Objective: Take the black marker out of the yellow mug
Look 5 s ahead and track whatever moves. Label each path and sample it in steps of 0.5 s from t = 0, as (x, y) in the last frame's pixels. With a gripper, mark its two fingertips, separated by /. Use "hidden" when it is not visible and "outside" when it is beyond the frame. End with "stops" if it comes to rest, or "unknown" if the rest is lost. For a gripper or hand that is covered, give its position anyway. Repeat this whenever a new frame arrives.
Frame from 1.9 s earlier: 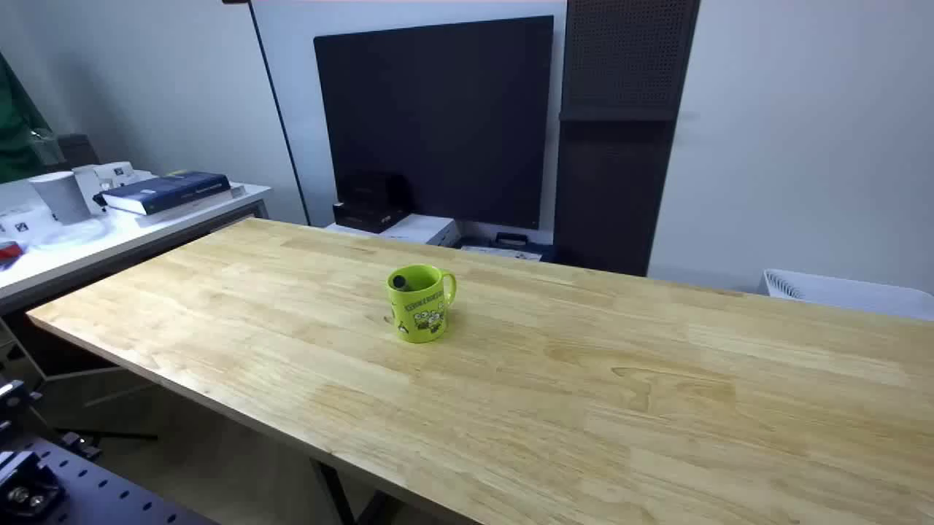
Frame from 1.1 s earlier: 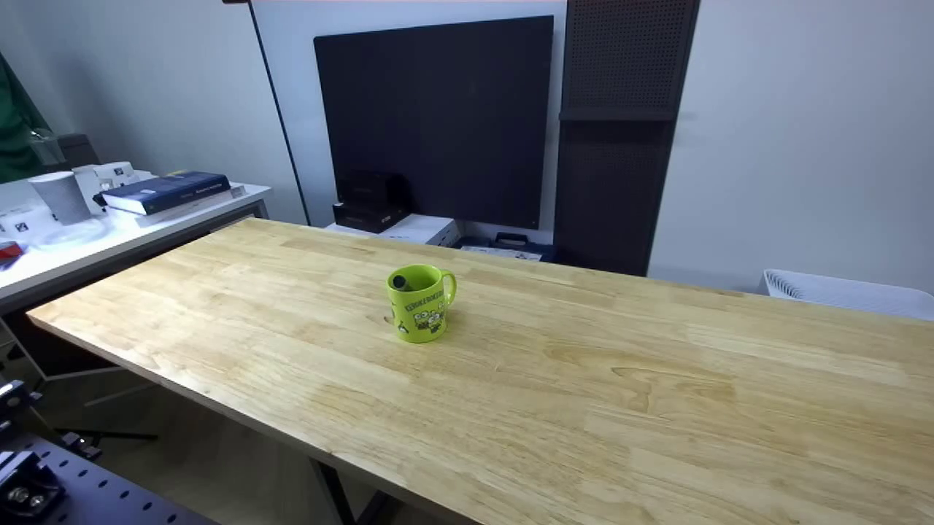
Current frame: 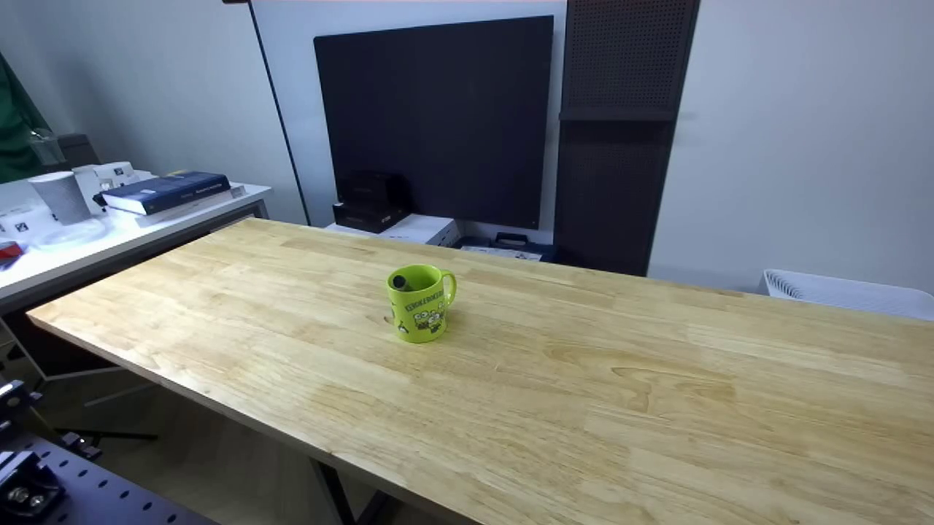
gripper: outside (404, 45)/(337, 55) (436, 182)/(373, 188) (426, 197)/(364, 202) (415, 239)/(354, 243) (421, 239)/(361, 247) (419, 265)/(364, 268) (417, 289)/(378, 287) (420, 267)/(408, 266) (422, 262)/(421, 262) (422, 253)/(419, 253)

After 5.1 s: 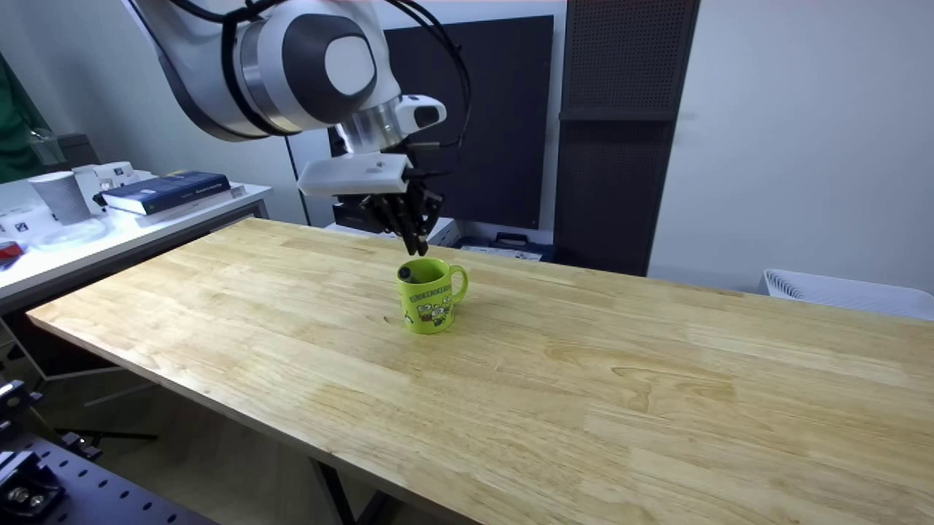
gripper: (424, 252)/(417, 251) (429, 248)/(395, 248) (425, 262)/(376, 260) (416, 272)/(393, 271) (412, 271)/(412, 270) (413, 270)/(412, 270) (427, 265)/(398, 265) (440, 259)/(387, 259) (440, 274)/(391, 273) (429, 280)/(407, 280) (425, 275)/(413, 275)

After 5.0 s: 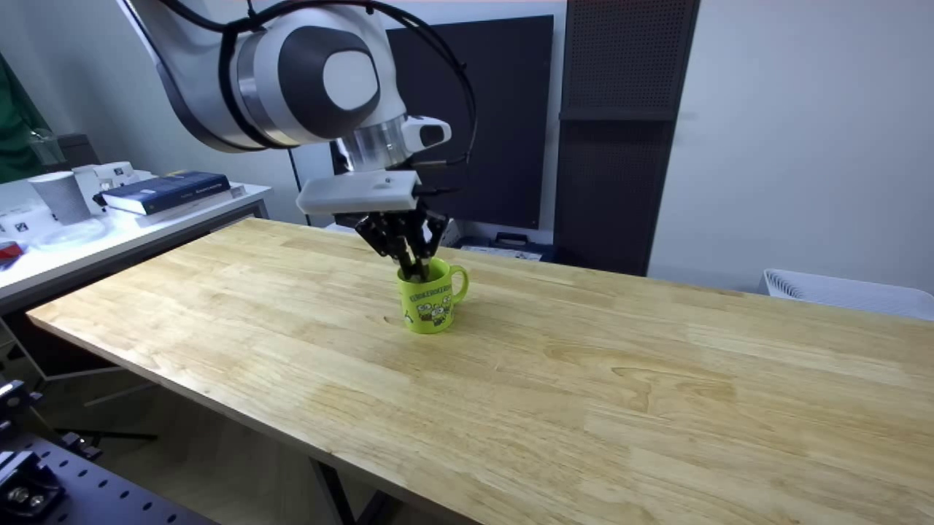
black marker: (426, 296) (444, 233) (461, 170) (470, 160) (473, 186) (476, 212) (480, 247) (498, 288) (504, 293) (503, 297) (501, 312)
gripper: (425, 275)/(413, 275) (430, 208)/(416, 209) (446, 122)/(431, 125) (496, 140)/(480, 143) (481, 195)/(466, 197) (480, 193)/(465, 195) (477, 224)/(463, 226) (501, 268)/(487, 268) (510, 275)/(496, 277) (508, 281)/(494, 283) (518, 320)/(504, 323)

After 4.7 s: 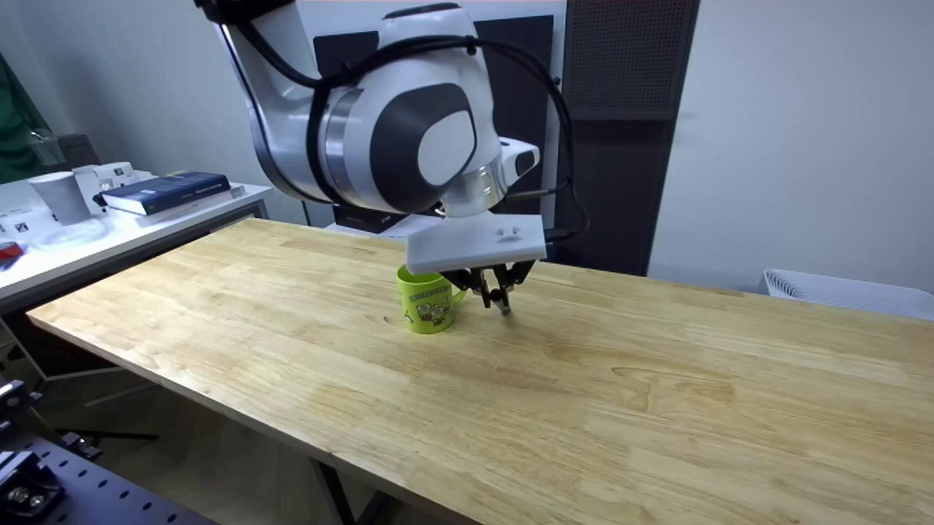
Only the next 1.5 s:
black marker: (501, 302) (502, 320) (495, 332) (498, 335)
gripper: (506, 302)/(492, 303) (516, 334)/(502, 337) (513, 335)/(478, 342) (510, 297)/(451, 308)

